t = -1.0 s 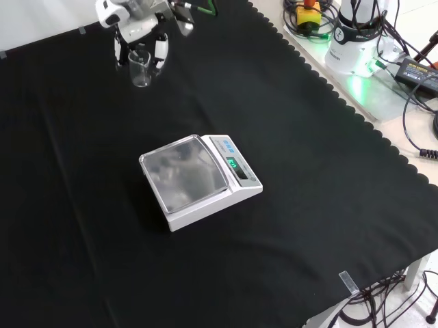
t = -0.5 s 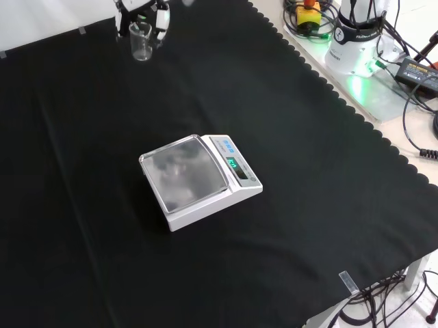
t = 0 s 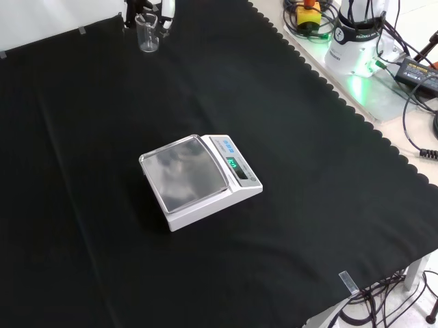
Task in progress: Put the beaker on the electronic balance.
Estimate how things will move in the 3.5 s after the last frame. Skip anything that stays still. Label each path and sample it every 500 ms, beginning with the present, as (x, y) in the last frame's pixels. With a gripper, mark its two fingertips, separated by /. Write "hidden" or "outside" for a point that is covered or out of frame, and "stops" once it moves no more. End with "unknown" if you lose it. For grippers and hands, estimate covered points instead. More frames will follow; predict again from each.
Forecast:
clear glass beaker: (147, 33) (150, 51) (150, 76) (151, 107) (163, 142) (178, 159) (183, 156) (188, 154)
robot gripper: (129, 33)/(164, 33) (131, 51)/(166, 52) (130, 77)/(167, 76) (130, 111)/(170, 107) (142, 148)/(182, 141) (159, 166)/(195, 158) (164, 162)/(198, 154) (168, 159)/(202, 150)

